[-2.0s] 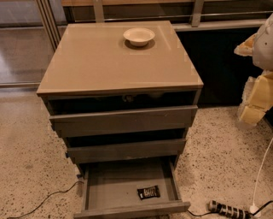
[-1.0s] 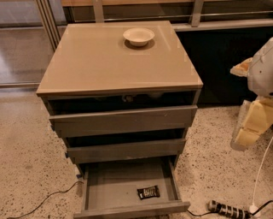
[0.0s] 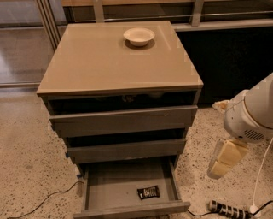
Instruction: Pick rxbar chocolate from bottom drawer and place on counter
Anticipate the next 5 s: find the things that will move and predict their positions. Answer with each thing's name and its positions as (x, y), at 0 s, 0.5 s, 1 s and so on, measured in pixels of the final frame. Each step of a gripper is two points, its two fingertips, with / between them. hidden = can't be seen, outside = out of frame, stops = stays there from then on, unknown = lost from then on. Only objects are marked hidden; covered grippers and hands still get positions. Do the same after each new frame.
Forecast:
robot gripper: (213, 106)/(211, 176) (207, 116)/(205, 183) (201, 123)/(200, 186) (194, 131)/(195, 189) (186, 136)/(190, 190) (177, 141)/(186, 192) (172, 145)/(181, 193) (169, 147)/(177, 194) (165, 151)/(172, 196) (162, 155)/(169, 199) (159, 159)/(168, 200)

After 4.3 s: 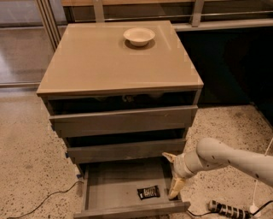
robot gripper: (163, 154)/(170, 198) (160, 158)/(168, 200) (157, 161)/(167, 201) (154, 165)/(164, 202) (151, 170)/(159, 200) (147, 173)/(155, 199) (146, 172)/(153, 200) (144, 172)/(151, 201) (144, 173)/(151, 202) (146, 174)/(152, 203) (146, 175)/(152, 204)

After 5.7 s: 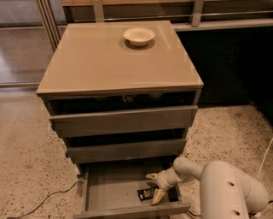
robot gripper: (146, 176)/(153, 204) (146, 176)/(153, 204) (146, 177)/(152, 203) (146, 176)/(152, 203) (146, 176)/(151, 202) (147, 172)/(153, 201) (149, 170)/(156, 200) (149, 168)/(156, 198) (150, 166)/(157, 197) (149, 172)/(153, 192) (148, 173)/(152, 194)

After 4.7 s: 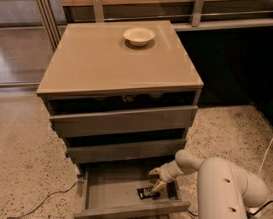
robot gripper: (149, 174)/(152, 191) (148, 173)/(153, 195) (147, 175)/(152, 198) (146, 177)/(152, 199) (145, 179)/(151, 201) (145, 180)/(150, 201) (145, 180)/(149, 201) (145, 181)/(149, 201) (145, 181)/(150, 201) stops

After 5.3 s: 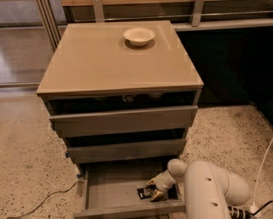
black rxbar chocolate bar: (148, 192) (148, 192) (148, 192) (149, 194) (150, 195) (148, 192) (147, 190) (147, 185) (147, 180) (149, 174) (152, 165)
robot gripper: (147, 184)/(151, 201) (148, 184)/(151, 201) (148, 184)/(150, 198) (148, 186)/(150, 199) (148, 187)/(151, 200) (148, 184)/(151, 198) (146, 182)/(150, 196) (146, 177)/(150, 191) (147, 173)/(151, 186) (148, 166)/(152, 180) (151, 157)/(155, 172)

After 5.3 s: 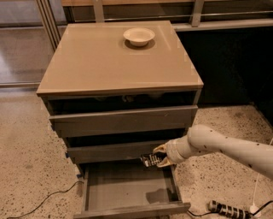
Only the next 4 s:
black rxbar chocolate bar: (154, 159) (154, 154) (157, 148) (164, 144) (167, 137) (168, 126) (167, 116) (165, 100) (164, 84)
robot gripper: (153, 151)/(157, 166) (154, 147)/(158, 162) (156, 140)/(160, 155) (164, 136)/(168, 152) (167, 129)/(172, 145) (168, 118)/(173, 134) (167, 107)/(172, 123) (166, 90)/(171, 107) (165, 74)/(169, 91)

